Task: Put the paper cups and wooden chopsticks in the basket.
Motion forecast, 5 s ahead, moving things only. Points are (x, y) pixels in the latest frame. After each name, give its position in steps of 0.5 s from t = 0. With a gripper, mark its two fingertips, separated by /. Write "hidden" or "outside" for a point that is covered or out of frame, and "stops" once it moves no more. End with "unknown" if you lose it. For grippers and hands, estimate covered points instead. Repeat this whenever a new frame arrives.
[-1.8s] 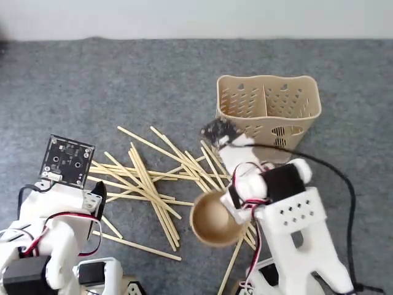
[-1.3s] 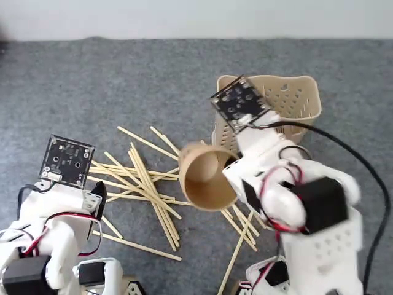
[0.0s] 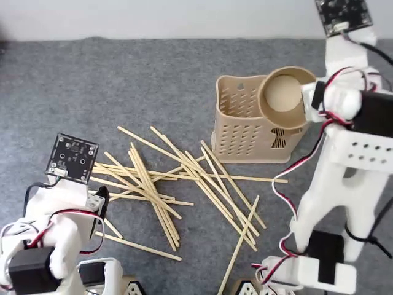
stack of brown paper cups: (288, 98) (297, 100) (294, 97) (295, 95) (298, 97) (294, 97) (293, 99) stops
left gripper: (101, 187)/(94, 187) (101, 187)/(94, 187) (101, 187)/(94, 187) (101, 187)/(94, 187) (101, 187)/(94, 187) (101, 187)/(94, 187) (102, 188)/(95, 187) (103, 189)/(95, 188) (92, 187)/(85, 187) (75, 184)/(68, 184) (64, 193)/(56, 193)
right gripper: (307, 101)/(313, 101) (309, 101)/(315, 100) (309, 99)/(315, 98) (311, 98)/(317, 98) (312, 102)/(319, 102) (303, 97)/(322, 97) (298, 86)/(320, 86) (294, 74)/(316, 74) (274, 113)/(294, 110) (247, 169)/(263, 163) (203, 184)/(216, 176)

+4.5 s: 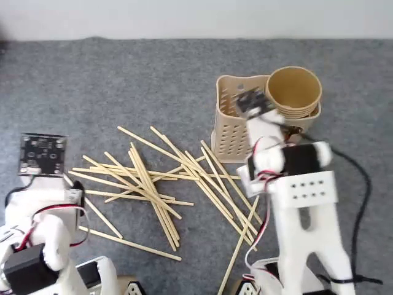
wooden chopstick: (159, 149) (159, 149) (159, 149) (155, 152) (155, 152) (131, 166) (128, 170) stops
wooden chopstick: (182, 159) (182, 159) (182, 159) (180, 160) (181, 159) (183, 158) (180, 161) (173, 164) (154, 165) (144, 165) (144, 165)
wooden chopstick: (196, 175) (196, 175) (196, 175) (191, 176) (188, 169) (189, 148) (219, 138) (206, 155) (153, 169) (130, 169) (123, 169)
wooden chopstick: (124, 182) (124, 182) (124, 182) (124, 183) (118, 191) (115, 198) (111, 202) stops
left gripper: (75, 184)/(68, 184) (64, 193)/(56, 193) (66, 198)/(59, 198) (66, 198)/(59, 198) (66, 198)/(59, 198) (66, 198)/(59, 198) (66, 198)/(59, 198) (66, 198)/(59, 198) (66, 198)/(59, 198) (67, 199)/(60, 199) (69, 200)/(62, 200)
right gripper: (247, 169)/(263, 163) (203, 184)/(216, 176) (189, 184)/(203, 175) (189, 184)/(198, 178) (192, 177)/(197, 172) (195, 160)/(200, 156) (209, 124)/(215, 120) (222, 83)/(228, 81) (215, 109)/(224, 105) (195, 148)/(208, 142) (173, 168)/(189, 159)

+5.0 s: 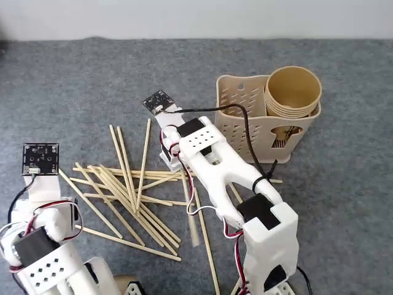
wooden chopstick: (123, 169) (123, 169) (123, 169) (123, 169) (123, 168) (123, 167) (111, 170) stops
wooden chopstick: (110, 204) (110, 204) (110, 204) (110, 204) (107, 207) (104, 210) stops
left gripper: (69, 200)/(62, 200) (69, 200)/(62, 200) (69, 200)/(62, 200) (69, 200)/(62, 200) (69, 200)/(62, 200) (69, 200)/(62, 200) (49, 203)/(42, 204) (29, 214)/(23, 216) (29, 212)/(22, 215) (30, 214)/(24, 216) (33, 216)/(26, 218)
right gripper: (173, 168)/(189, 159) (172, 172)/(182, 166) (169, 165)/(180, 159) (165, 181)/(177, 172) (169, 185)/(180, 176) (172, 186)/(182, 177) (178, 192)/(185, 184) (156, 199)/(166, 189) (150, 173)/(163, 164) (168, 171)/(182, 163) (192, 175)/(205, 168)

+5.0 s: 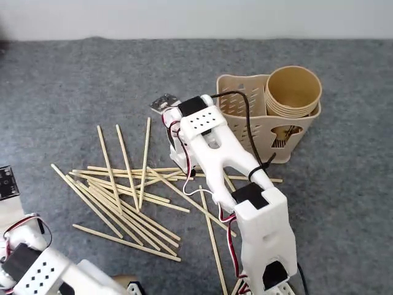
wooden chopstick: (128, 168) (128, 168) (126, 169) (116, 170) (107, 171) stops
wooden chopstick: (145, 163) (144, 165) (142, 165) (130, 161) (120, 157) stops
wooden chopstick: (110, 170) (111, 170) (120, 168) (110, 169) (101, 170) stops
wooden chopstick: (159, 180) (159, 180) (159, 179) (163, 166) (170, 150) (191, 118) (212, 87) (236, 107) (260, 127) (284, 147) (254, 154)
right gripper: (192, 175)/(205, 168) (177, 183)/(188, 176) (178, 181)/(184, 176) (178, 167)/(184, 162) (182, 151)/(187, 146) (202, 126)/(207, 121) (221, 100)/(227, 96) (245, 120)/(250, 116) (269, 141)/(274, 136) (292, 161)/(298, 156) (289, 143)/(302, 134)

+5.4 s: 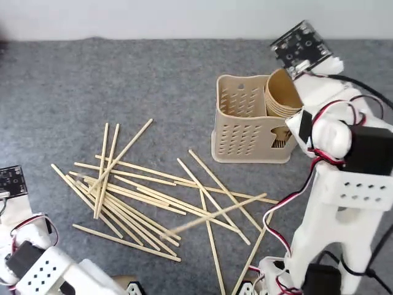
wooden chopstick: (213, 216) (220, 229) (220, 232) (219, 235) (218, 235) (211, 229) (199, 227) (226, 240) (249, 264) (260, 270) (263, 272)
wooden chopstick: (225, 191) (225, 191) (224, 191) (223, 191) (221, 192) (214, 191) (215, 171) (228, 119) (244, 61) hidden (232, 120)
left gripper: (41, 215)/(34, 218) (41, 215)/(34, 218) (41, 215)/(34, 218) (41, 215)/(34, 218) (41, 215)/(34, 218) (41, 215)/(34, 218) (41, 215)/(34, 218) (42, 217)/(36, 219) (43, 218)/(36, 219) (43, 218)/(36, 219) (52, 212)/(45, 214)
right gripper: (292, 123)/(305, 114) (265, 171)/(278, 162) (236, 173)/(249, 165) (206, 176)/(221, 168) (184, 178)/(197, 170) (187, 172)/(194, 167) (193, 144)/(199, 141) (209, 83)/(216, 81) (241, 15)/(250, 14) (246, 24)/(263, 22) (256, 61)/(270, 60)

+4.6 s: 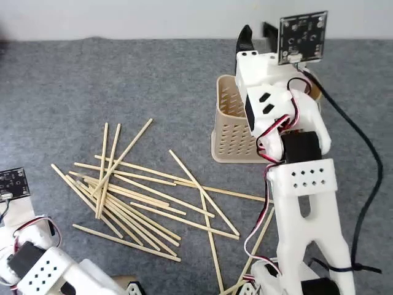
wooden chopstick: (87, 201) (87, 201) (87, 201) (87, 201) (87, 201) (85, 202) (77, 203) (76, 194) (82, 162) (113, 108) (150, 46)
wooden chopstick: (104, 210) (104, 210) (104, 210) (104, 210) (104, 210) (101, 210) (83, 209) (82, 198) (90, 189) (132, 193) (182, 200)
left gripper: (43, 218)/(36, 219) (54, 211)/(47, 213) (74, 191)/(64, 192) (78, 181)/(62, 183) (81, 181)/(63, 184) (82, 181)/(66, 184) (81, 180)/(72, 180) (82, 165)/(75, 165) (88, 129)/(81, 129) (108, 68)/(101, 68) (132, 0)/(125, 0)
right gripper: (247, 26)/(265, 23) (258, 70)/(271, 69) (253, 159)/(265, 157) (249, 172)/(260, 170) (256, 172)/(267, 171) (256, 172)/(267, 171) (256, 172)/(267, 171) (256, 172)/(267, 171) (256, 172)/(267, 171) (260, 172)/(271, 172) (265, 172)/(276, 172)

